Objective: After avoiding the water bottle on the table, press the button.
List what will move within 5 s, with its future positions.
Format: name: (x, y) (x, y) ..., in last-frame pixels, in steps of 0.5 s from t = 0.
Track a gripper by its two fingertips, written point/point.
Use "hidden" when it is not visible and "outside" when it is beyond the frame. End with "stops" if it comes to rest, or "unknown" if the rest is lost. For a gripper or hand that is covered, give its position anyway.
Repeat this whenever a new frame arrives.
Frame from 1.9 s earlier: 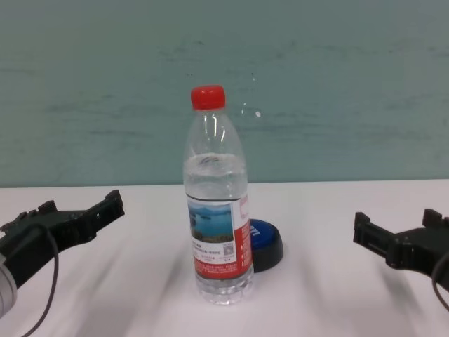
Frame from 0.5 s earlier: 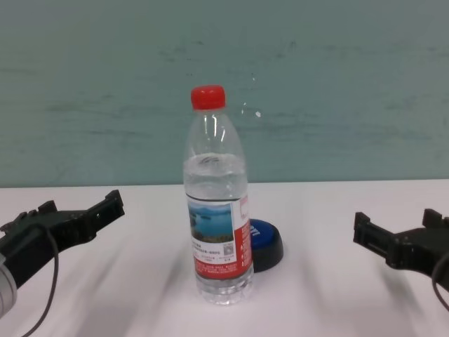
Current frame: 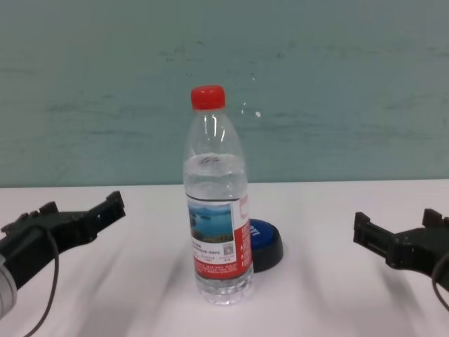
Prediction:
robot's left gripper: (36, 194)/(101, 201) (35, 198)/(99, 206) (21, 196)/(87, 206) (14, 192)/(80, 203) (17, 191)/(84, 207) (34, 198)/(101, 219) (47, 200)/(114, 227) (54, 203)/(121, 233) (65, 211)/(131, 242) (79, 219)/(144, 251) (89, 221)/(153, 252)

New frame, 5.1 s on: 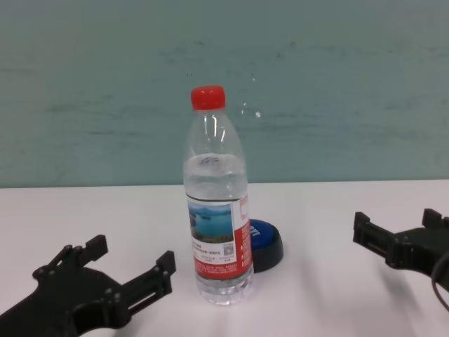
robot's left gripper: (91, 221)/(155, 252) (104, 217)/(168, 249) (118, 215)/(182, 246) (130, 212)/(193, 243) (138, 209)/(201, 240) (143, 208)/(205, 238) (144, 208)/(206, 237) (141, 208)/(203, 237) (134, 209)/(196, 239) (118, 211)/(180, 240) (90, 209)/(152, 236)

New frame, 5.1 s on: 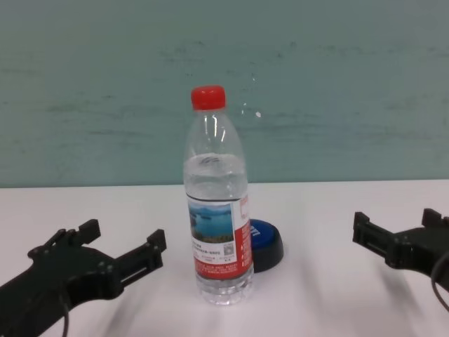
robot's left gripper: (85, 208)/(147, 235) (70, 206)/(133, 231) (67, 200)/(129, 224) (71, 192)/(131, 216) (75, 181)/(133, 205) (79, 172)/(136, 195) (88, 165)/(144, 188) (98, 160)/(152, 185) (104, 159)/(156, 184) (108, 155)/(159, 179) (111, 149)/(163, 173)

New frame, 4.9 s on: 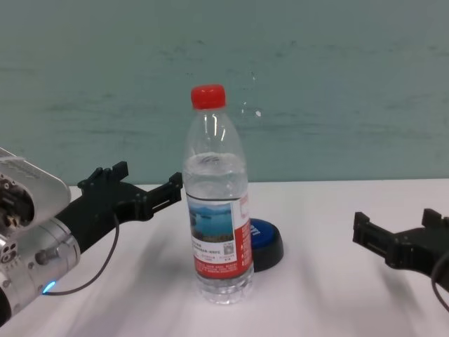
robot's left gripper: (111, 150)/(162, 174) (114, 146)/(166, 169) (119, 143)/(171, 167) (121, 143)/(172, 167) (122, 144)/(173, 167) (122, 143)/(172, 167) (117, 142)/(168, 165) (99, 138)/(151, 160) (69, 131)/(122, 152) (37, 127)/(94, 147) (11, 136)/(71, 154)

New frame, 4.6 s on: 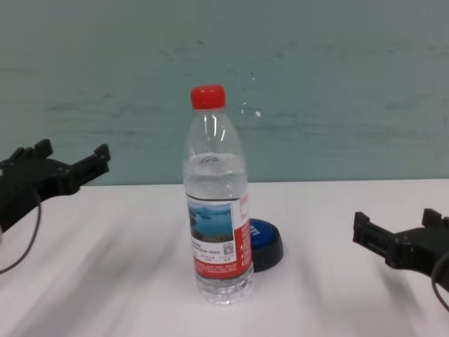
robot's left gripper: (32, 128)/(89, 147) (6, 138)/(67, 157) outside/(53, 169) outside/(55, 181) (3, 169)/(67, 191) (22, 174)/(87, 198) (40, 180)/(105, 205) (47, 182)/(112, 207) stops
robot's right gripper: (352, 210)/(415, 210) (352, 210)/(415, 210) (352, 210)/(415, 210) (352, 210)/(415, 210) (352, 210)/(415, 210) (352, 210)/(415, 210) (352, 210)/(415, 210) (351, 209)/(413, 208) (348, 201)/(408, 198) (336, 191)/(393, 184) (318, 179)/(371, 170)

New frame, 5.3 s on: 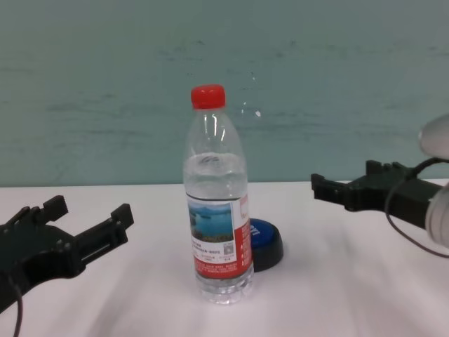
robot's right gripper: (307, 174)/(358, 164) (286, 174)/(333, 163) (266, 177)/(311, 166) (249, 181)/(292, 170) (241, 189)/(283, 178) (238, 199)/(280, 188) (237, 207)/(278, 197) (239, 200)/(281, 191) (245, 179)/(288, 168) (255, 166)/(301, 155) (272, 169)/(322, 157)

